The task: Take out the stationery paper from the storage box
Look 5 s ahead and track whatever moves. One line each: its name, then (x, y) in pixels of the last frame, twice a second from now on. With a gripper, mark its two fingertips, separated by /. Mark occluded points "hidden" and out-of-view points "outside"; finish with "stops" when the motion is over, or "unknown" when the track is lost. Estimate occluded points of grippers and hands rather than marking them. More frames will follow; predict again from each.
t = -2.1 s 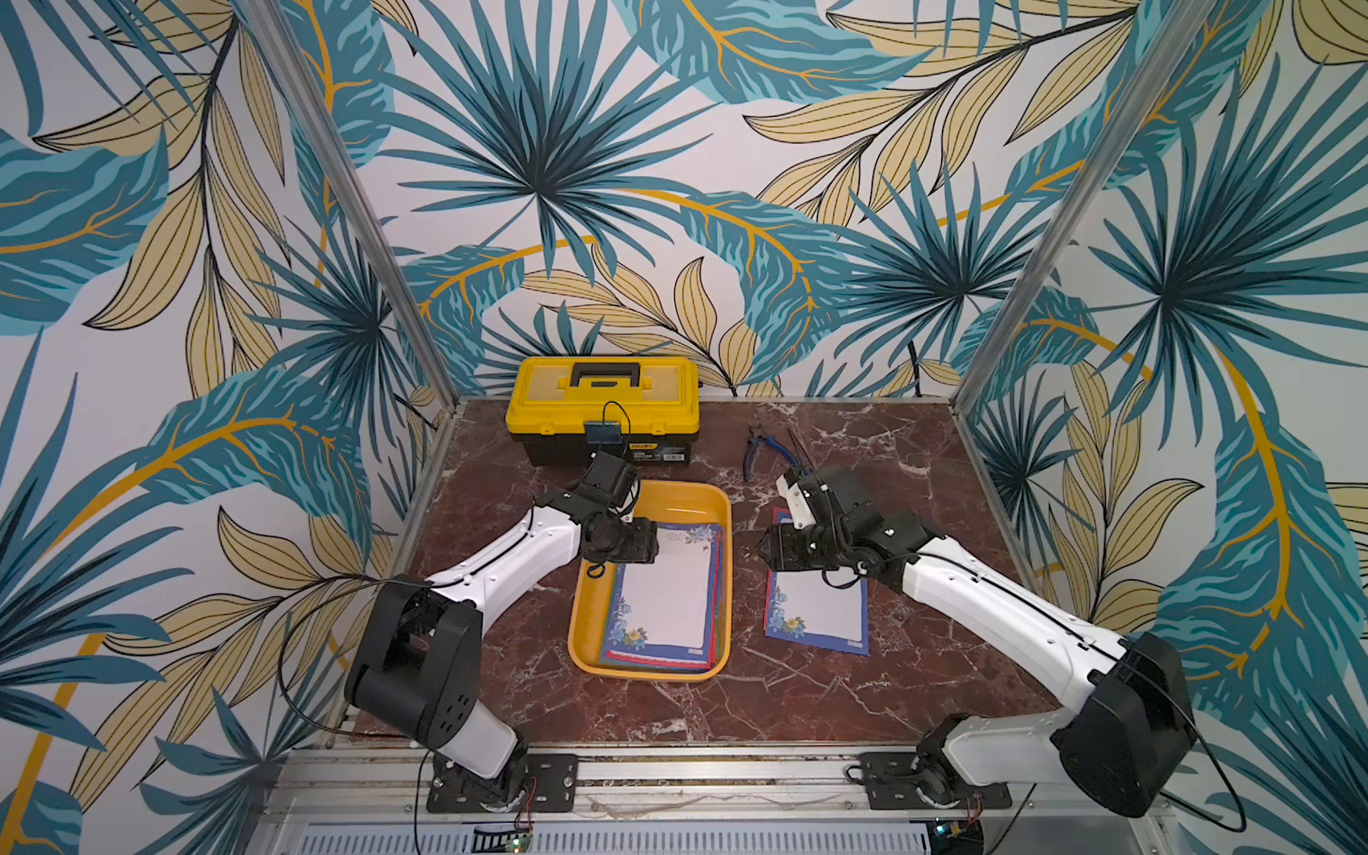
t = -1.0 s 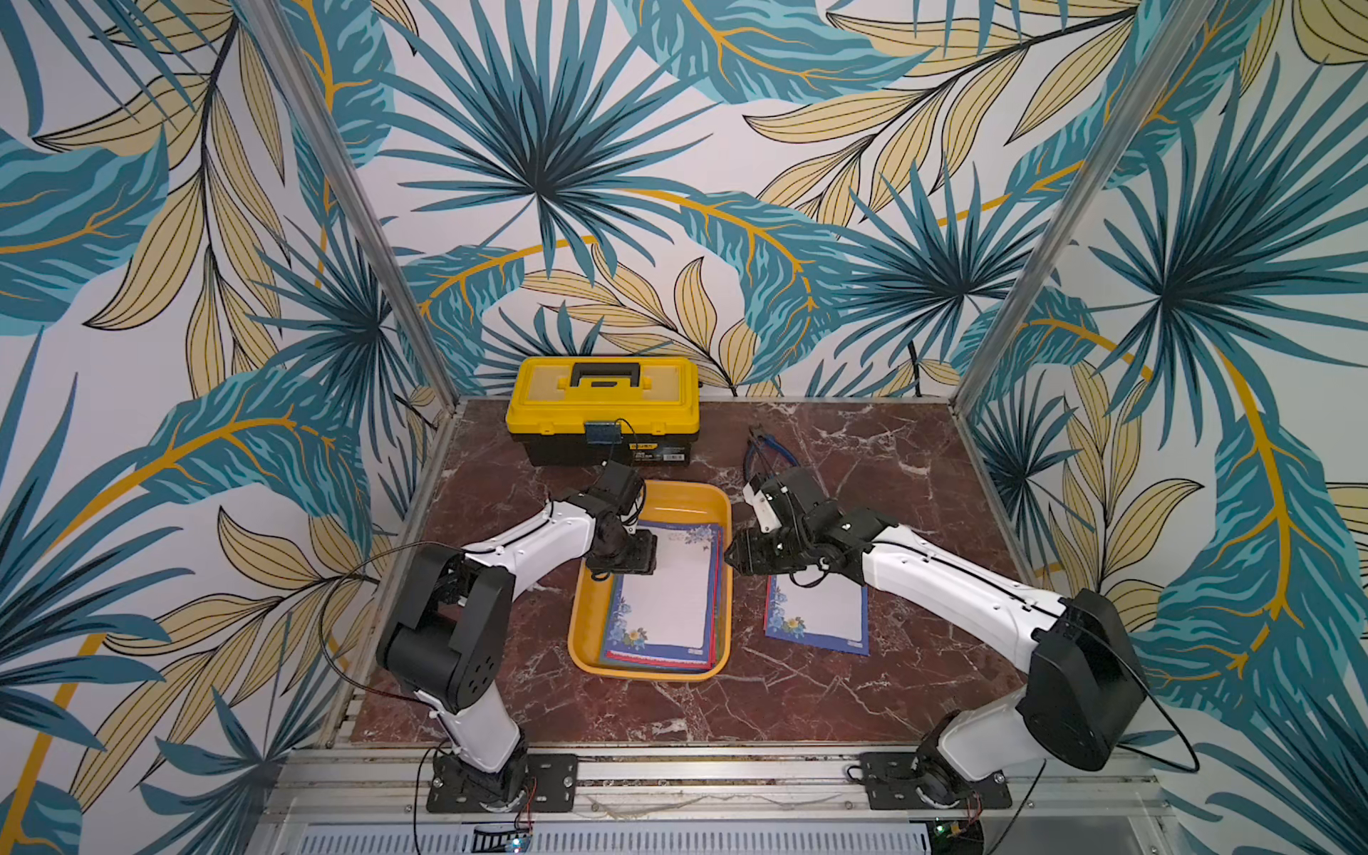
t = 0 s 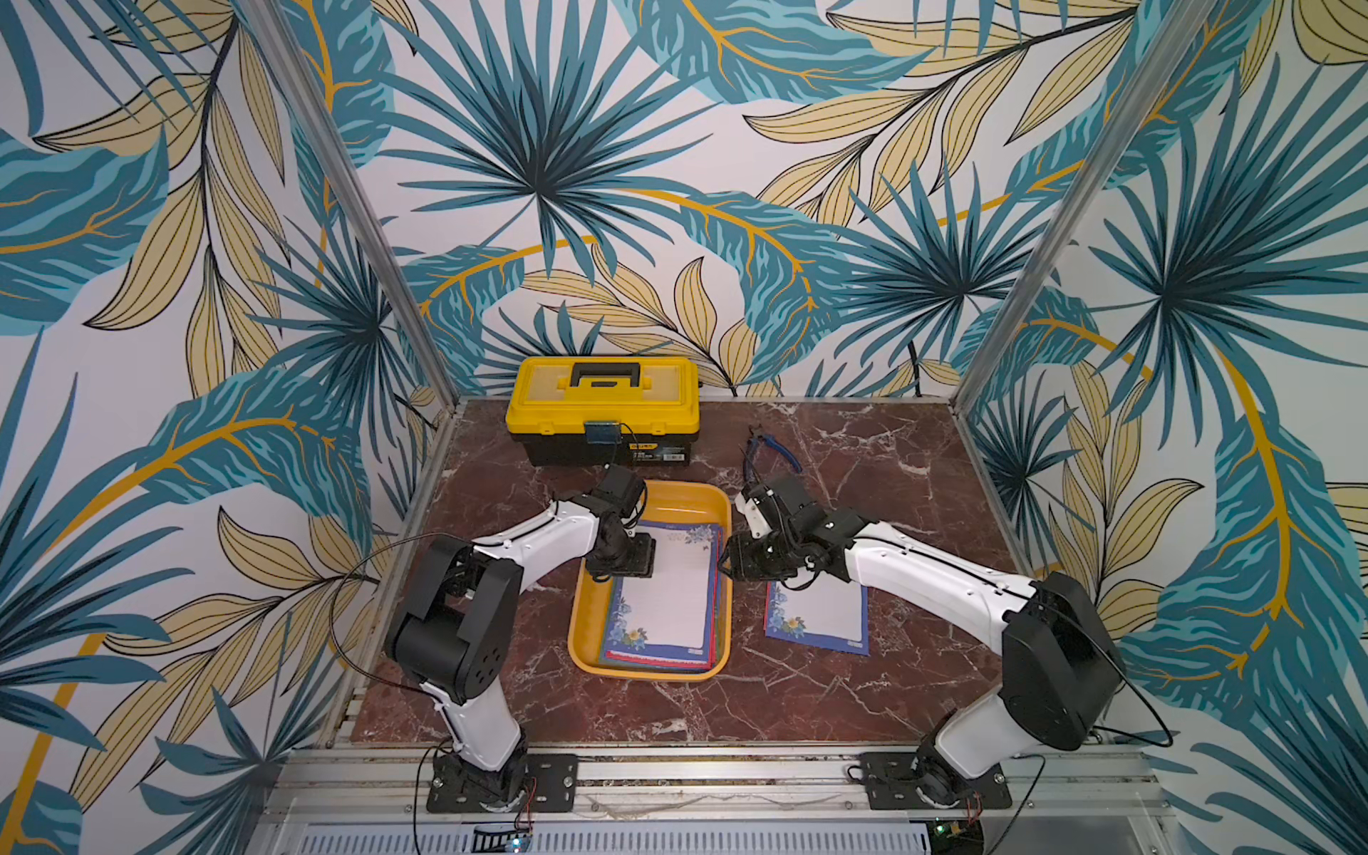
robot's left gripper: (618, 569)/(651, 570) (622, 569)/(650, 570) (630, 569)/(653, 570) (634, 567)/(656, 566) (639, 565)/(661, 564) (647, 560)/(667, 558) (652, 566)/(676, 563) (659, 566)/(687, 563) (649, 561)/(690, 560) (635, 559)/(681, 559) (629, 563)/(673, 562)
robot's right gripper: (719, 567)/(742, 567) (718, 569)/(739, 570) (715, 575)/(733, 576) (717, 575)/(723, 575) stops

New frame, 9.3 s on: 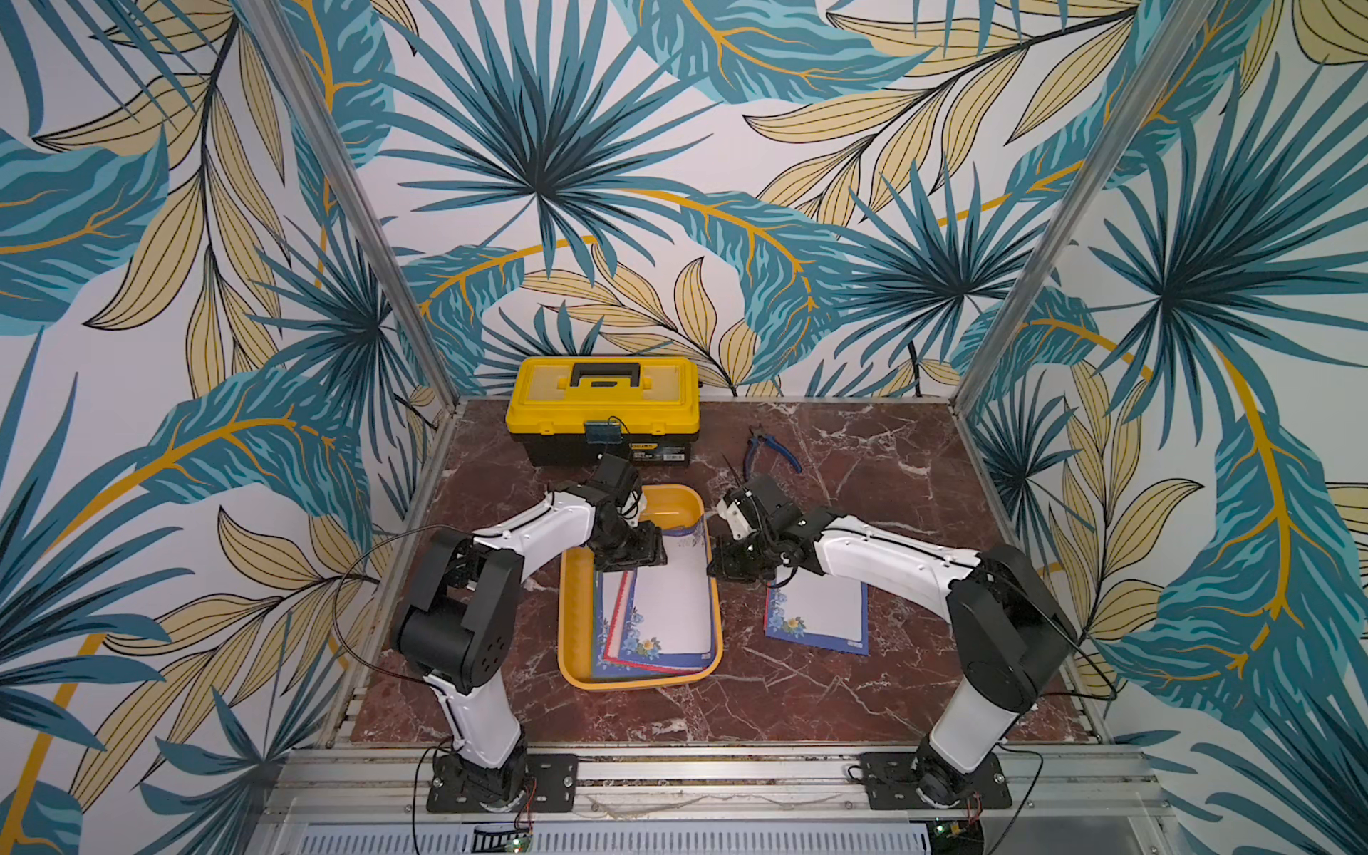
blue-bordered stationery sheet: (667, 592) (668, 592) (669, 592) (671, 592) (671, 542) (720, 493) (778, 472) (801, 459) (800, 459) (804, 465) (805, 472)
robot's left gripper: (637, 566)/(666, 562) (638, 567)/(665, 560) (642, 568)/(657, 564) (649, 570)/(650, 570) (652, 526)/(653, 526) (705, 474)/(705, 474) (737, 459)/(738, 460) (745, 447)/(745, 448) stops
robot's right gripper: (709, 572)/(712, 572) (709, 572)/(712, 572) (709, 572)/(712, 572) (710, 572)/(713, 572) (716, 543)/(745, 540) (742, 508)/(782, 491) (770, 509)/(809, 472) (778, 514)/(813, 467) (768, 523)/(790, 479) (802, 518)/(811, 489) (792, 504)/(792, 504)

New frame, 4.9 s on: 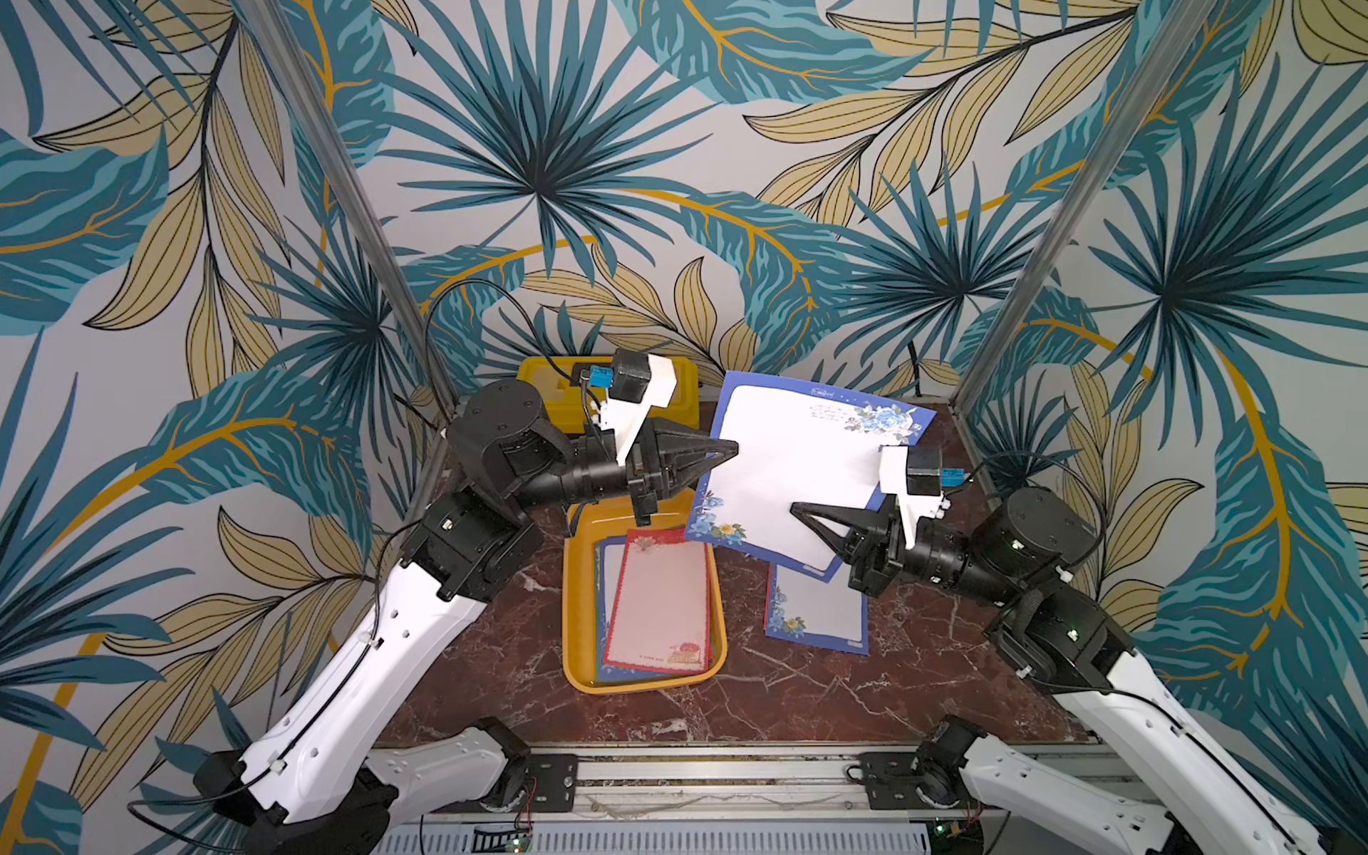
blue-bordered stationery sheet: (804, 470) (809, 479) (814, 487) (848, 493) (805, 508) (780, 515) (806, 523) (820, 546) (807, 549) stops
robot's left gripper: (737, 446)/(738, 447) (737, 445)/(737, 446) (747, 458)/(747, 458) (766, 445)/(767, 448) (740, 446)/(747, 456) (642, 448)/(670, 469) (637, 461)/(663, 466) (636, 488)/(660, 488) (640, 500)/(663, 498) stops
robot's right gripper: (792, 503)/(792, 503) (792, 503)/(792, 503) (818, 499)/(819, 498) (852, 512)/(852, 512) (818, 515)/(818, 515) (790, 517)/(790, 517) (815, 516)/(815, 516) (822, 538)/(822, 538) (809, 537)/(809, 537) stops

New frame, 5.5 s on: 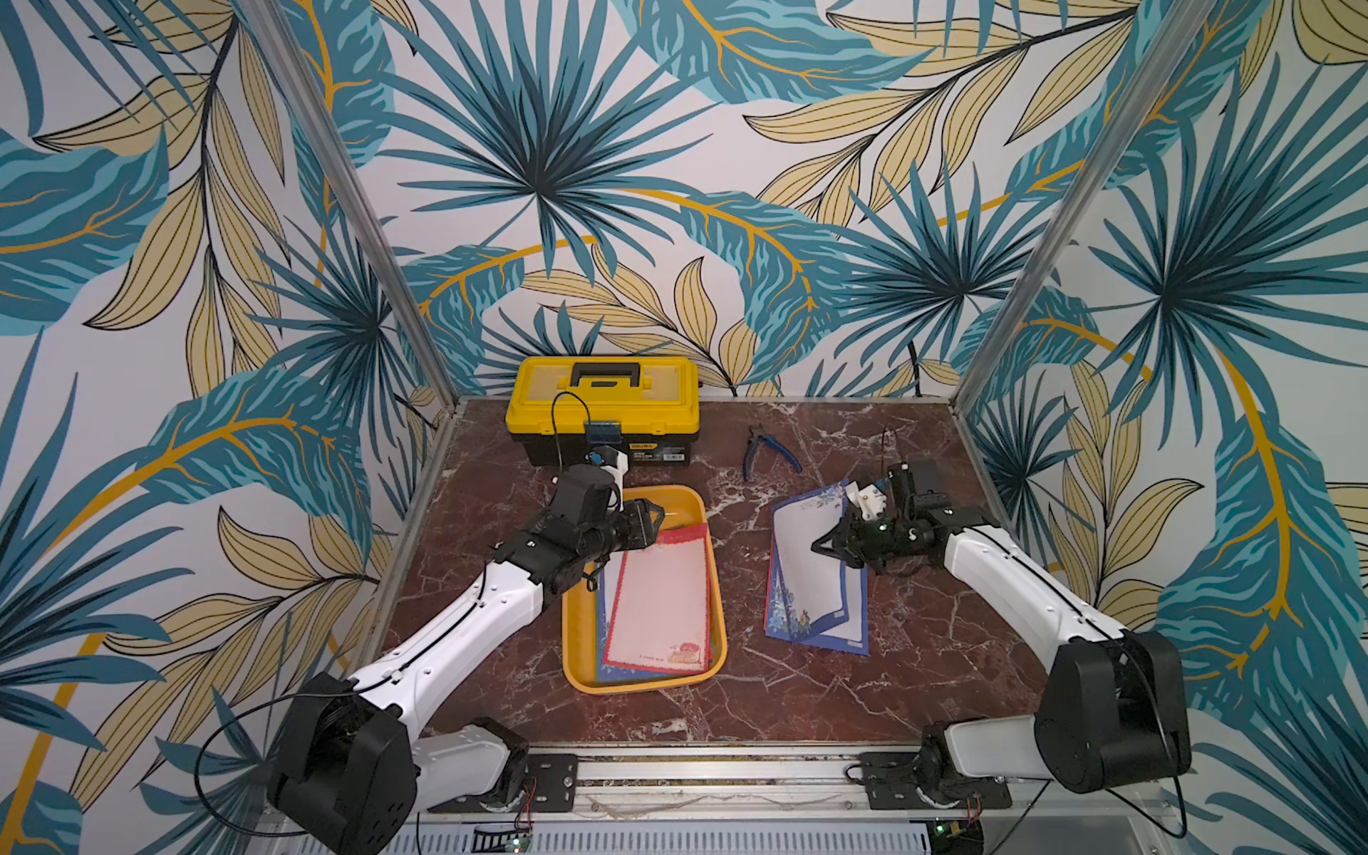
robot's left gripper: (641, 515)/(662, 512) (642, 519)/(663, 516) (642, 520)/(663, 517) (642, 520)/(663, 517) (643, 520)/(663, 517) (643, 522)/(663, 519) (636, 528)/(657, 525) (626, 541)/(649, 538) (626, 555)/(649, 552) (623, 581)/(647, 577) (624, 576)/(648, 572)
robot's right gripper: (814, 548)/(814, 548) (821, 553)/(821, 553) (827, 560)/(827, 560) (830, 561)/(830, 561) (830, 564)/(833, 565) (830, 568)/(837, 571) (834, 559)/(867, 570) (847, 529)/(884, 539) (809, 513)/(846, 517) (767, 535)/(800, 537) (741, 557)/(771, 557)

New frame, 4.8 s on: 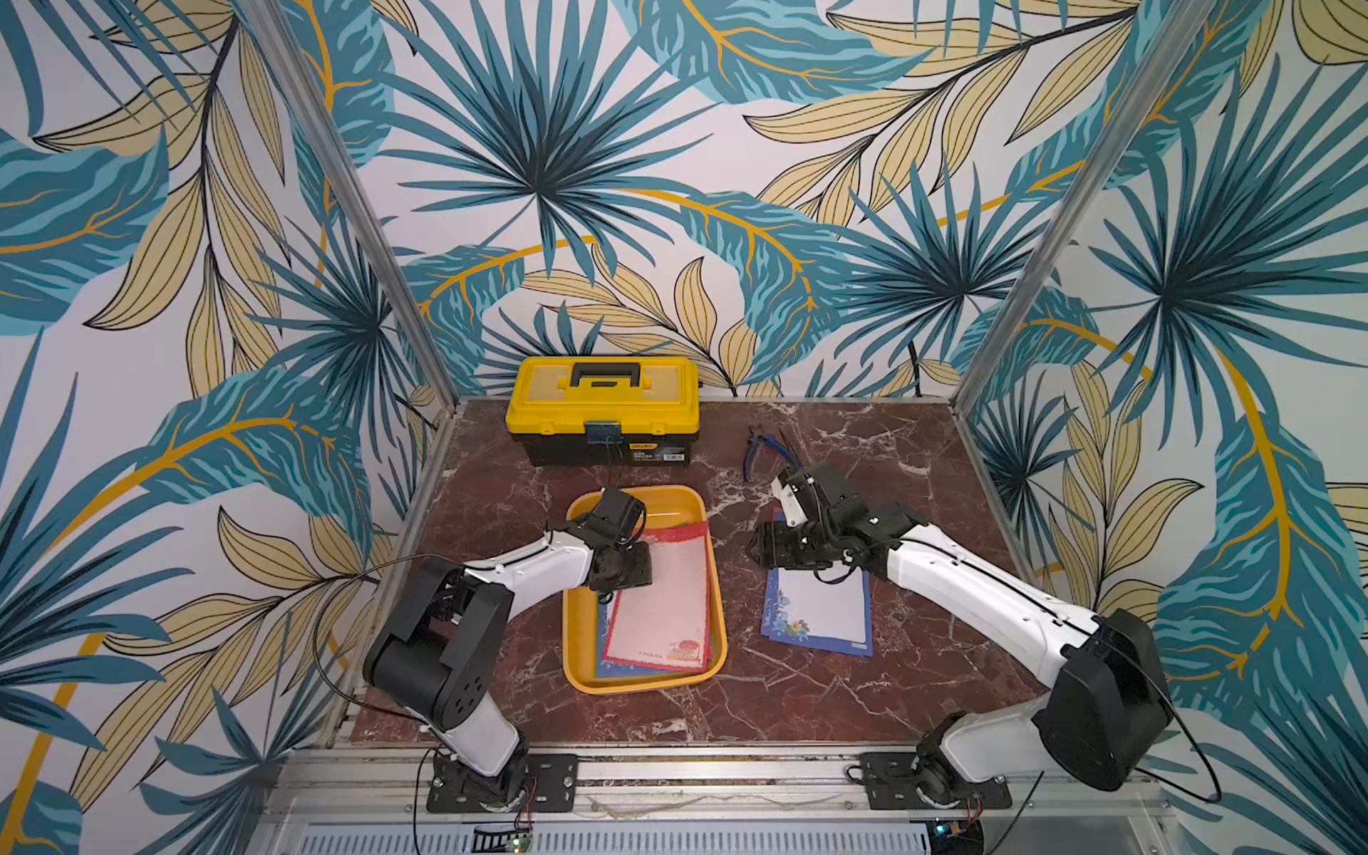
robot's right gripper: (748, 551)/(779, 552) (728, 566)/(757, 566) (715, 575)/(742, 575) (706, 569)/(733, 569) (707, 570)/(730, 571) (706, 572)/(728, 573) (704, 574)/(725, 575) (699, 579)/(712, 580) stops

